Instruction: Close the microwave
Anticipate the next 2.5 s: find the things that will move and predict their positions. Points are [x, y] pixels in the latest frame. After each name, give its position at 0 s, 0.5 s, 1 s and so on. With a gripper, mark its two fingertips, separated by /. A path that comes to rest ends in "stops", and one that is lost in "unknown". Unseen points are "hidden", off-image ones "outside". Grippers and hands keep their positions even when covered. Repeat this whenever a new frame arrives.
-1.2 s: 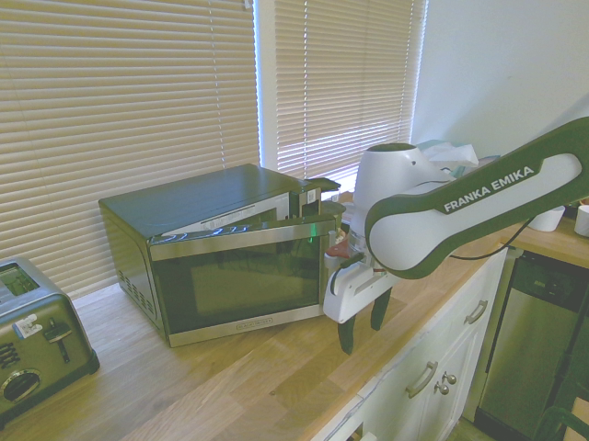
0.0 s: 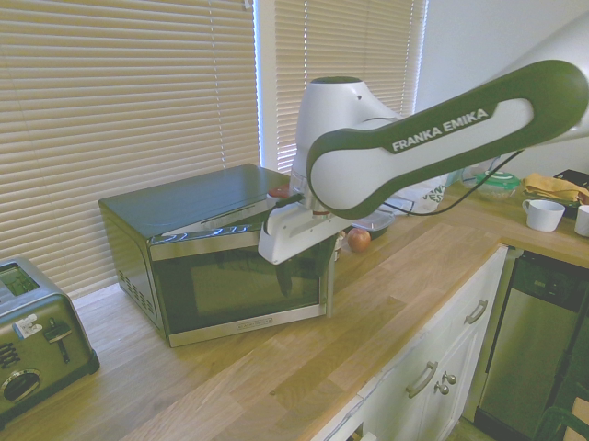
microwave door: [243, 281] [238, 276] [234, 271] [230, 266] stops
robot gripper: [286, 296]/[321, 275] [269, 281]/[304, 263] [252, 266]/[288, 251] [248, 258]/[283, 245] [299, 285]/[329, 269] [350, 320]/[376, 301]

